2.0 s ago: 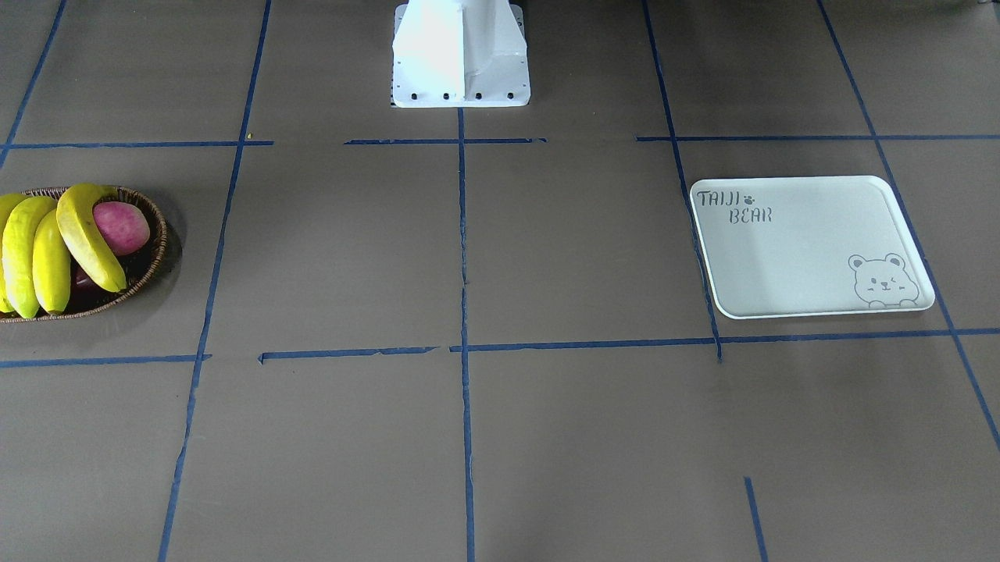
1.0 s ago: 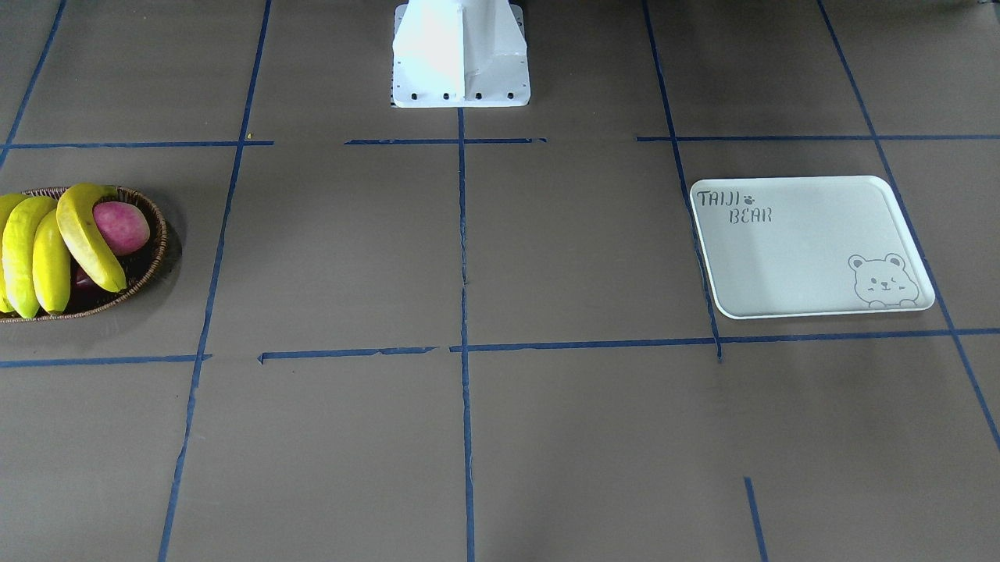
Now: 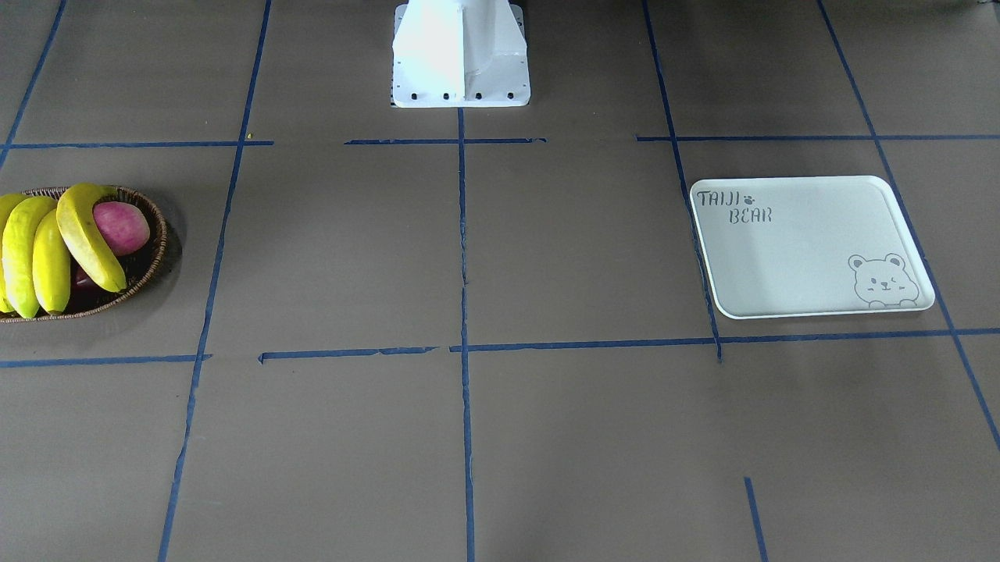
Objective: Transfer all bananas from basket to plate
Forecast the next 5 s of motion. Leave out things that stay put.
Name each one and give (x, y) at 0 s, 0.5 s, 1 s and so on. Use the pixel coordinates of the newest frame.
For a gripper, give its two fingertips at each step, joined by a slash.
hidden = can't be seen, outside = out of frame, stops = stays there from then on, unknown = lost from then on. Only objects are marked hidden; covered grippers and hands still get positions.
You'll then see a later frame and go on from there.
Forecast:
robot's right gripper: outside outside outside outside outside (47, 212)/outside (98, 210)/(43, 221) (97, 204)/(46, 216) (93, 198)/(44, 210) (94, 199)/(47, 211) (98, 201)/(56, 212)

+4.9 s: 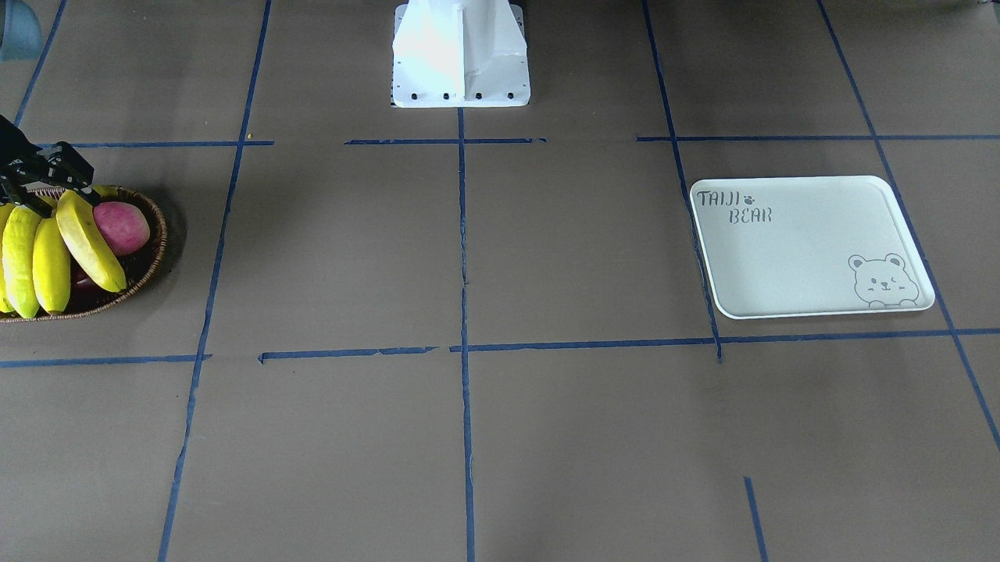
dark yellow banana: (87, 237) (94, 236) (113, 228) (132, 220) (221, 214) (335, 204) (417, 180) (439, 170) (451, 164) (459, 159) (459, 158)
robot's left gripper: outside outside outside outside (971, 205)/(919, 203) (822, 209)/(784, 205) (622, 168)/(583, 162) (539, 164)/(496, 159) (496, 173)/(451, 172) (476, 172)/(431, 170) (456, 172)/(434, 171)
robot's right gripper: (98, 201)/(53, 212) (95, 204)/(70, 211) (95, 193)/(72, 201) (114, 182)/(91, 193) (212, 182)/(190, 193) (343, 170)/(321, 181) (418, 145)/(397, 157) (446, 128)/(425, 141) (453, 123)/(432, 136) stops

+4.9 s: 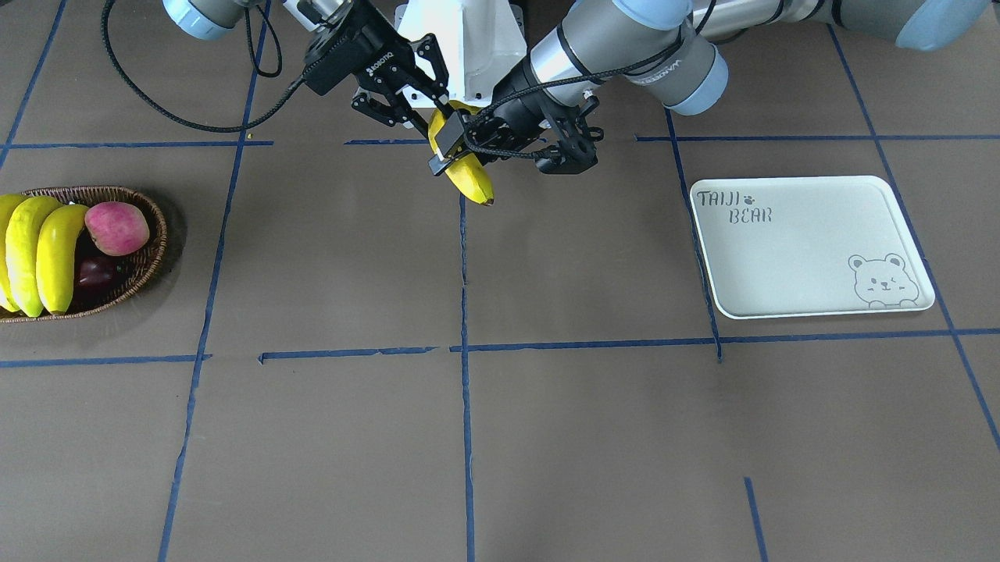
dark yellow banana: (459, 158) (459, 160) (541, 182) (675, 218) (799, 249) (825, 241) (850, 233) (869, 233) (873, 247) stops
robot's left gripper: (466, 170)/(429, 168) (454, 175)/(438, 174) (476, 196)/(460, 197) (610, 263)/(594, 268) (808, 268)/(793, 272) (857, 246)/(841, 251) (862, 247)/(847, 252) (871, 250)/(855, 256) (893, 248)/(848, 261) (870, 247)/(823, 257) (766, 239)/(723, 252)
robot's right gripper: (453, 118)/(432, 133) (453, 115)/(426, 134) (456, 91)/(408, 126) (433, 76)/(386, 112) (385, 77)/(329, 101) (365, 87)/(307, 108) (364, 88)/(307, 109) (366, 86)/(308, 108) (360, 88)/(303, 109) (255, 105)/(194, 123) (143, 137)/(77, 148)

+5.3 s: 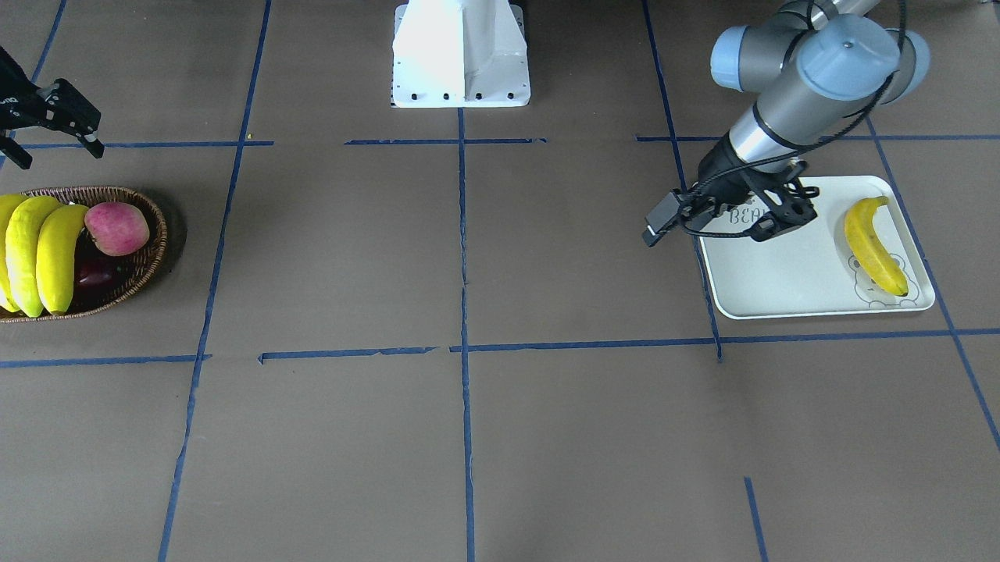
bright yellow banana: (25, 254) (25, 254) (25, 254) (25, 254) (25, 254) (25, 254) (25, 254) (23, 251) (16, 238) (9, 225) (24, 213)
robot's left gripper: (691, 229)/(648, 242) (650, 223)/(606, 235) (645, 219)/(601, 231) stops
robot's right gripper: (99, 154)/(33, 165) (68, 182)/(5, 189) (44, 196)/outside (41, 202)/outside (42, 211)/(1, 215) (41, 212)/(3, 216) (42, 213)/(4, 217) (45, 218)/(7, 222) (45, 225)/(15, 228) (36, 217)/(12, 221) outside

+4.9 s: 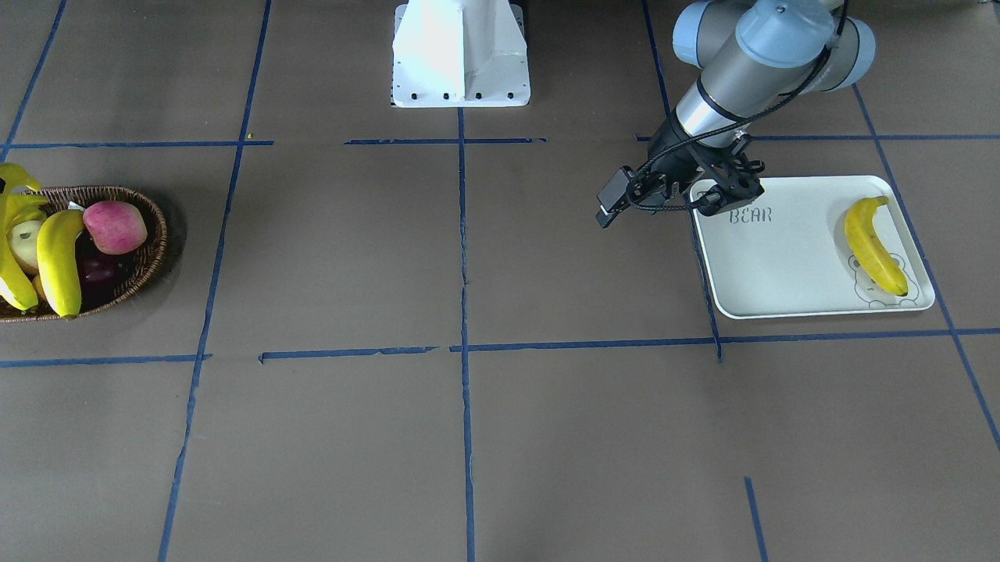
bright yellow banana: (3, 215) (88, 205) (197, 185) (355, 146) (424, 122) (446, 106) (445, 103) (524, 145) (616, 194) (704, 239) (756, 236)
robot's left gripper: (644, 212)/(601, 224) (634, 210)/(589, 219) (598, 196)/(557, 198) (563, 176)/(523, 171) (505, 144)/(463, 134) (471, 127)/(429, 116) (443, 116)/(422, 111) (448, 124)/(431, 119) (536, 211)/(519, 213) (717, 257)/(698, 263) (813, 242)/(795, 250)
robot's right gripper: (0, 189)/outside (21, 163)/outside (227, 148)/(205, 157) (376, 103)/(355, 115) (440, 80)/(421, 93) (445, 66)/(425, 80) (445, 63)/(425, 77) (452, 31)/(405, 69) outside/(378, 43) (373, 44)/(315, 72) (342, 81)/(280, 96)

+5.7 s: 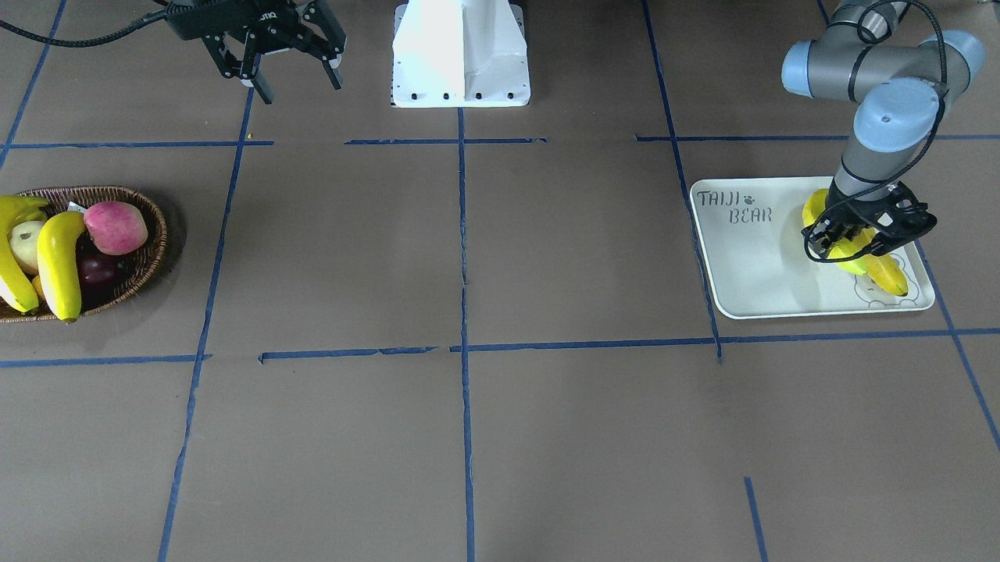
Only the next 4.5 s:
robot's left gripper: (839, 246)/(821, 255) (837, 235)/(792, 252) (766, 210)/(716, 222) (674, 186)/(624, 193) (636, 175)/(586, 181) (623, 172)/(573, 177) stops
robot's right gripper: (337, 86)/(274, 100) (308, 97)/(242, 107) (185, 114)/(111, 124) (25, 126)/outside outside outside outside outside (7, 210)/outside (8, 217)/outside

